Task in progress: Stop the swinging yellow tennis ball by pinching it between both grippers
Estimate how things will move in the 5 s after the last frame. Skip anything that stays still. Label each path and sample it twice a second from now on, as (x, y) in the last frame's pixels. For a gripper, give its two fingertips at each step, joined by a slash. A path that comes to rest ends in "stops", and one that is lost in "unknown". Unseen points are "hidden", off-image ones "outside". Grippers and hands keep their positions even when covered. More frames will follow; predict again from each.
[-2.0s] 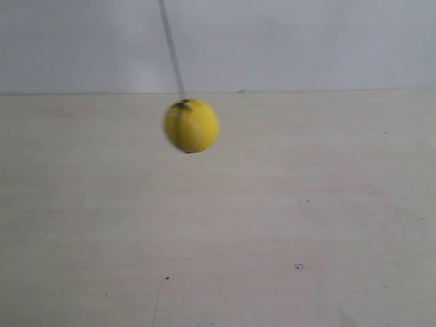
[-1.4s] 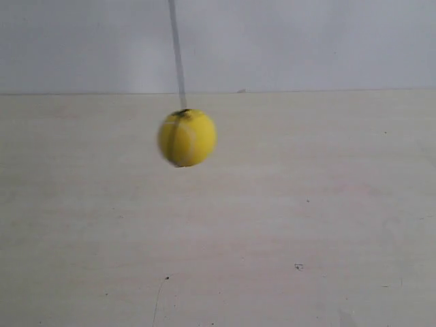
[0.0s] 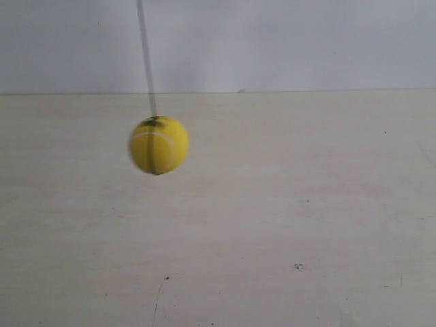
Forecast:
yellow tennis ball: (159, 145) (151, 145) (143, 144) (142, 142) (170, 131) (199, 121) (191, 116) (160, 118) (143, 126) (175, 131) (152, 122)
robot's left gripper: outside (67, 88)/(69, 88) (109, 107)/(111, 109) (149, 140)/(150, 143) (155, 149)/(156, 151) (163, 159)/(165, 162) (156, 137)/(158, 140) (173, 153)/(175, 155) (173, 145)/(175, 148) (185, 168)/(186, 171) (155, 145)/(157, 148)
robot's right gripper: outside (358, 70)/(358, 70) (347, 71)/(347, 71) (330, 88)/(330, 88) (329, 91)/(329, 91) (329, 92)/(329, 92) (326, 98)/(326, 98) (285, 133)/(285, 133) (263, 126)/(263, 126) (259, 124)/(259, 124) (252, 123)/(252, 123)

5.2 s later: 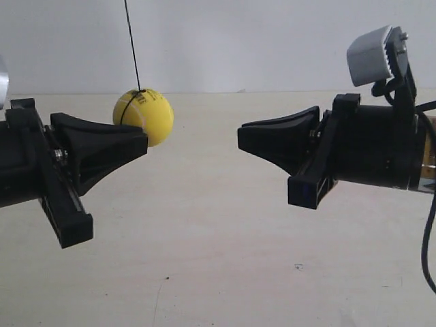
yellow tennis ball: (143, 118) (176, 154) (174, 140) (166, 140) (156, 164) (165, 155) (171, 151) (173, 153) (175, 152) (171, 155) (167, 159)
robot's left gripper: (143, 138)/(145, 141) (147, 164)/(149, 166) (156, 164)/(158, 167) (143, 167)/(145, 169) (123, 144)/(125, 146) (124, 135)/(126, 138) (134, 138)/(137, 141) (140, 143)/(142, 146) (141, 143)/(143, 146) (141, 143)/(143, 146) (129, 136)/(131, 139)
robot's right gripper: (241, 136)/(241, 136) (202, 158)/(202, 158) (200, 160)/(200, 160) (207, 164)/(207, 164) (216, 147)/(216, 147) (201, 156)/(201, 156) (204, 146)/(204, 146) (201, 146)/(201, 146) (201, 146)/(201, 146) (201, 147)/(201, 147) (215, 141)/(215, 141)

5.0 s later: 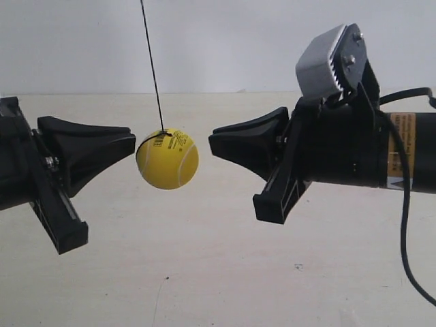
yellow tennis ball: (167, 159) (167, 160) (168, 161) (171, 161) (174, 160) (163, 168) (153, 177) (168, 169) (162, 180) (160, 189) (172, 180)
robot's left gripper: (129, 136)/(131, 139) (118, 153)/(120, 156) (137, 162)/(139, 165) (140, 163)/(142, 166) (140, 163)/(142, 166) (122, 150)/(125, 152) (55, 100)/(58, 102) outside outside stops
robot's right gripper: (215, 141)/(215, 141) (220, 147)/(220, 147) (201, 165)/(201, 165) (201, 165)/(201, 165) (201, 165)/(201, 165) (222, 141)/(222, 141) (286, 65)/(286, 65) outside outside outside outside

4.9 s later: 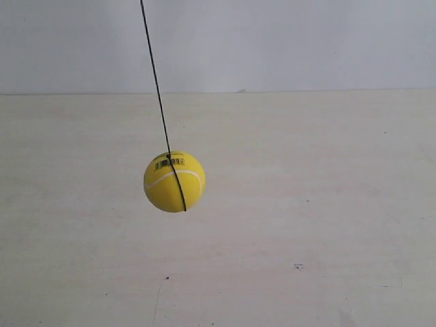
yellow tennis ball: (174, 181) (165, 188) (161, 200) (166, 198) (171, 196) (173, 196) (151, 204) (171, 194) (166, 201) (170, 198) (175, 195)

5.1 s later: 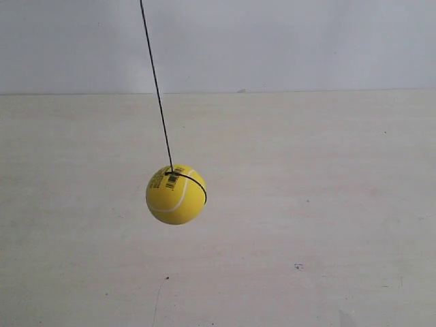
yellow tennis ball: (176, 194) (159, 201) (153, 206) (155, 206) (169, 201) (166, 204) (150, 211) (168, 206) (159, 207) (160, 212) (167, 207)

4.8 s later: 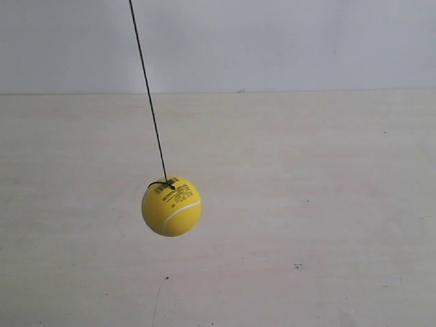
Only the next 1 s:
yellow tennis ball: (172, 206) (161, 208) (171, 205)

